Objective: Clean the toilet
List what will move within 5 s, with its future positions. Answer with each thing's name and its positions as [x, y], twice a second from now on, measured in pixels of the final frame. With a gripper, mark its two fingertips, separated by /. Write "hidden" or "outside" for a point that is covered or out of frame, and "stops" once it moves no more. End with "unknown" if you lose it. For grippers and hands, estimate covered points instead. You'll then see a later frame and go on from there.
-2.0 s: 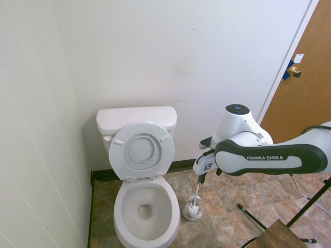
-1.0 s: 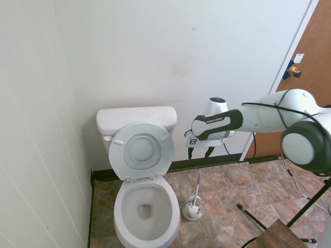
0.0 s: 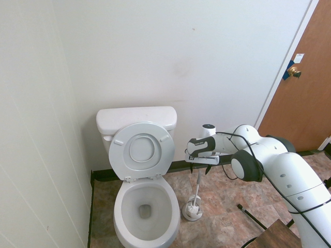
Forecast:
white toilet brush: [195, 197] [195, 197] [195, 197] [195, 197] [196, 197] [197, 199] [199, 199] [203, 196] [213, 186] [191, 174] [171, 175]
Franka robot gripper: [192, 173]/[205, 175] [191, 178]/[204, 180] [193, 179]/[204, 180] [196, 180]/[201, 181] [197, 181]/[201, 181] [199, 184]/[202, 185] [202, 188]/[206, 188] [207, 185]/[212, 185] [217, 173]/[221, 172] [196, 161]/[200, 159] [175, 162]/[179, 161]

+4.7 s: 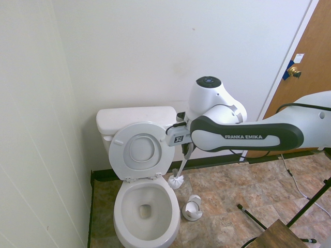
white toilet brush: [180, 169] [166, 177] [151, 185] [142, 192] [145, 198] [148, 204] [149, 205] [146, 200] [144, 194] [143, 200] [149, 193]
Franka robot gripper: [186, 157]/[190, 154] [169, 165]/[173, 164] [152, 174]/[156, 173] [142, 183]/[146, 181] [146, 189]/[149, 188] [149, 196]/[153, 194] [150, 198]/[154, 196] [148, 192]/[152, 190] [146, 186]/[150, 184] [143, 190]/[146, 189] [148, 182]/[152, 181]

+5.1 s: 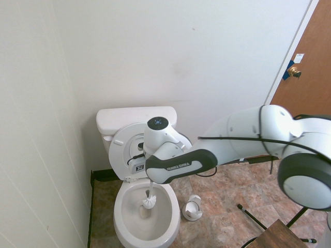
white toilet brush: [151, 190] [184, 168] [195, 167] [202, 172] [205, 180] [205, 187] [205, 187] [204, 188] [203, 192] [202, 195] [198, 196]
Franka robot gripper: [150, 179]/[154, 177] [189, 155]/[193, 154] [202, 154]/[207, 153] [208, 160]/[213, 159] [210, 167]/[215, 167] [210, 173]/[215, 173] [209, 174]/[214, 174] [209, 175]/[214, 175] [208, 179]/[213, 179] [207, 182]/[211, 182] [203, 182]/[207, 182]

